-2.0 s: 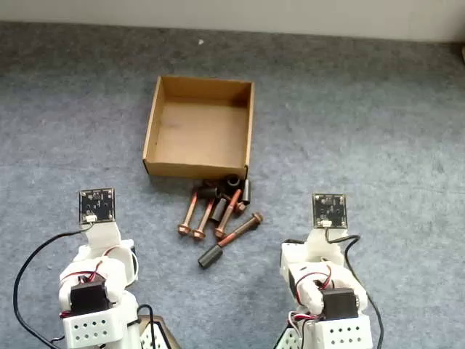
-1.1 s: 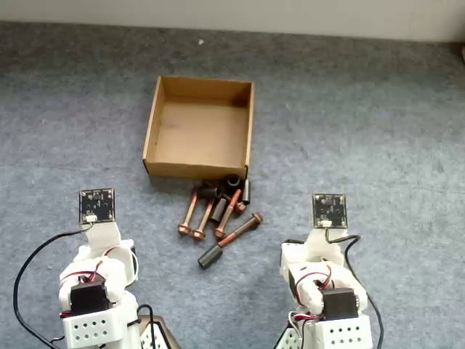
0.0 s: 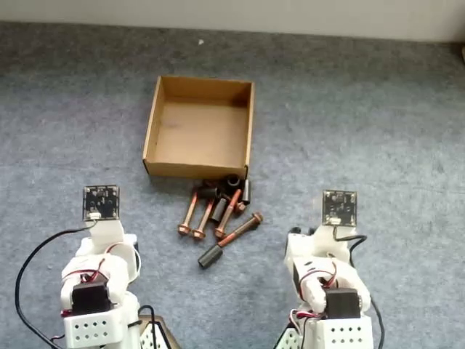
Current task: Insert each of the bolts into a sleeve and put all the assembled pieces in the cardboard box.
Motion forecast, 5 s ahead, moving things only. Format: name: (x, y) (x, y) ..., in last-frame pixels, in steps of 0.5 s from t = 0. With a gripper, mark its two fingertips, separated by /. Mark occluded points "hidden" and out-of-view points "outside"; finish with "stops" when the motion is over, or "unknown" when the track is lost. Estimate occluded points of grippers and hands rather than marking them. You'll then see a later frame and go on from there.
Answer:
black sleeve: (232, 184) (232, 184) (232, 184) hidden hidden (220, 180) (220, 180) hidden hidden hidden hidden
left gripper: (119, 243)/(128, 243) (116, 237)/(125, 237) (116, 237)/(125, 237) (110, 237)/(118, 236) (110, 237)/(118, 236) (110, 237)/(119, 236) (123, 228)/(135, 234) (165, 217)/(184, 232) (207, 215)/(228, 237) (234, 225)/(246, 239) (229, 218)/(236, 226)
right gripper: (295, 228)/(312, 229) (266, 224)/(291, 224) (241, 209)/(266, 204) (234, 199)/(257, 195) (236, 197)/(254, 193) (246, 185)/(260, 182) (289, 191)/(303, 191) (321, 204)/(333, 209) (341, 213)/(352, 221) stops

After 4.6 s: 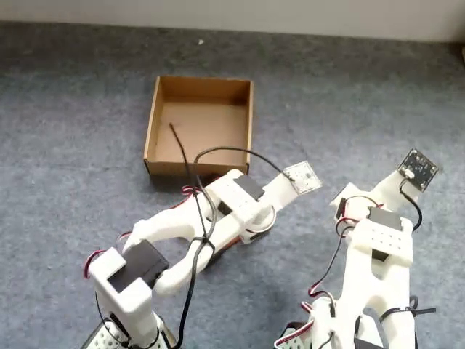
copper bolt: (243, 233) hidden (222, 189) (199, 185) (190, 183) (188, 181) (200, 193) (207, 193) (242, 194) (253, 180) (244, 146)
black sleeve: hidden hidden (310, 177) (264, 194) (231, 203) (209, 207) (207, 207) (208, 200) (242, 199) (252, 183) (244, 149)
left gripper: (237, 227)/(247, 238) (228, 217)/(234, 224) (220, 191)/(230, 194) (188, 173)/(202, 174) (175, 168)/(191, 167) (173, 167)/(189, 164) (189, 180)/(206, 183) (183, 184)/(211, 195) (165, 188)/(198, 195) (138, 192)/(166, 191) (130, 193)/(158, 190)
right gripper: (341, 213)/(352, 221) (340, 212)/(351, 220) (310, 183)/(326, 189) (252, 195)/(272, 190) (219, 209)/(237, 196) (198, 217)/(212, 199) (201, 216)/(213, 195) (204, 209)/(218, 190) (233, 198)/(253, 191) (242, 181)/(262, 175) (234, 146)/(253, 143)

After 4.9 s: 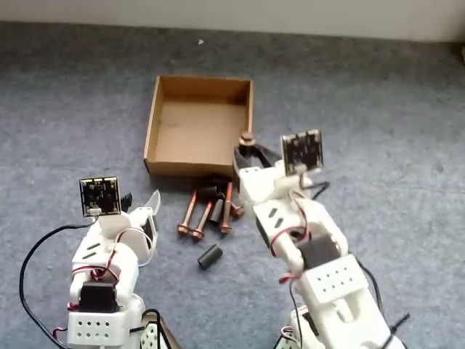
copper bolt: (247, 149) (228, 130) (226, 139) stops
black sleeve: (246, 152) (227, 130) hidden (227, 146) (227, 146) (227, 146) (227, 146) (227, 146) hidden (227, 146) (227, 146)
black sleeve: (210, 256) (210, 256) (210, 256) (210, 256) hidden hidden hidden hidden hidden hidden (278, 201)
left gripper: (130, 193)/(158, 190) (130, 193)/(158, 190) (130, 193)/(158, 190) (130, 193)/(158, 190) (130, 193)/(158, 190) (130, 193)/(158, 190) (130, 193)/(158, 190) (130, 193)/(158, 190) (130, 193)/(158, 191) (127, 196)/(155, 195) (135, 199)/(164, 201)
right gripper: (237, 149)/(256, 145) (218, 127)/(237, 124) (216, 131)/(235, 129) (219, 177)/(241, 174) (205, 233)/(229, 232) (195, 254)/(220, 253) (192, 255)/(219, 253) (203, 258)/(218, 253) (219, 245)/(235, 241) (241, 220)/(257, 218) (261, 202)/(277, 205)

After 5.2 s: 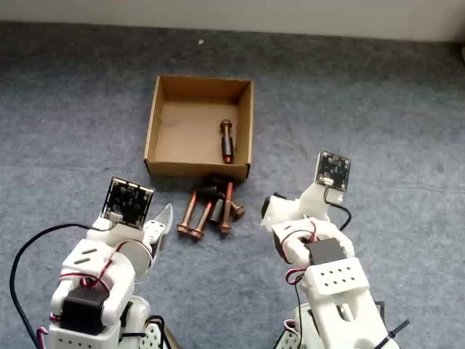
copper bolt: (188, 213) (188, 213) (179, 210) (164, 204) (151, 203) (151, 202) (156, 199) (157, 198) (156, 205) stops
left gripper: (141, 200)/(171, 204) (163, 203)/(192, 212) (168, 202)/(190, 211) (159, 200)/(170, 204) (147, 200)/(156, 201) (147, 200)/(155, 199) (150, 201)/(157, 194) (150, 202)/(156, 190) (146, 210)/(163, 191) (141, 214)/(180, 191) (135, 218)/(197, 192)
right gripper: (267, 199)/(284, 204) (274, 196)/(291, 202) stops

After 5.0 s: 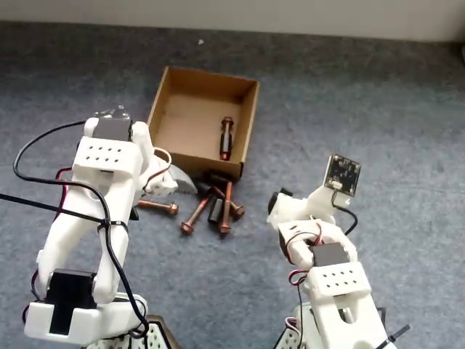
copper bolt: (156, 206) (156, 206) (156, 206) (156, 206) (156, 205) (158, 204) hidden hidden (160, 182) (168, 179) (190, 185)
black sleeve: (285, 196) (285, 196) (285, 196) (285, 196) (285, 196) (285, 196) (283, 197) (275, 201) (267, 204) (242, 214) (221, 210)
left gripper: (135, 218)/(197, 192) (128, 205)/(174, 201) (121, 192)/(151, 209) (146, 190)/(154, 226) (157, 193)/(158, 221) (162, 198)/(162, 209) (163, 192)/(166, 202) (159, 184)/(166, 190) (154, 176)/(166, 178) (153, 171)/(170, 167) (173, 175)/(192, 171)
right gripper: (275, 194)/(292, 200) (275, 194)/(292, 200) (275, 194)/(292, 200) (275, 194)/(292, 200) (275, 194)/(292, 200) (275, 194)/(292, 200) (274, 195)/(291, 200) (266, 199)/(283, 201) (258, 203)/(275, 202) (233, 215)/(250, 208) (213, 217)/(229, 203)

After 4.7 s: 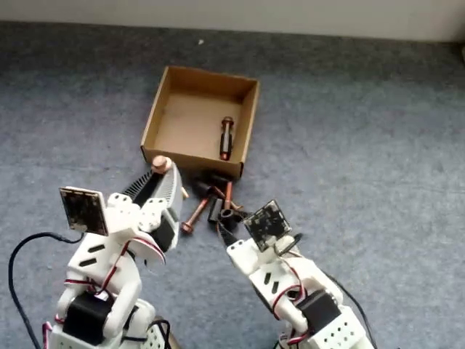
copper bolt: (173, 177) (201, 190) (209, 184) (215, 199) (227, 200) (235, 197) (216, 142) (215, 136) (187, 151) (179, 154) (179, 154)
black sleeve: (227, 219) (217, 204) (218, 204) (219, 205) (227, 204) (235, 201) (216, 145) hidden (184, 155) stops
left gripper: (154, 171)/(173, 164) (185, 178)/(205, 176) (193, 173)/(212, 170) (204, 188)/(223, 193) (164, 191)/(202, 196) (129, 199)/(168, 194) (124, 200)/(162, 193) stops
right gripper: (218, 222)/(235, 212) (210, 214)/(225, 196) (211, 214)/(225, 196) (212, 215)/(228, 198) (217, 204)/(238, 194) (226, 201)/(246, 192) (206, 145)/(226, 137) (207, 136)/(226, 130) (211, 170)/(233, 162) (205, 203)/(228, 197) (200, 208)/(223, 206)

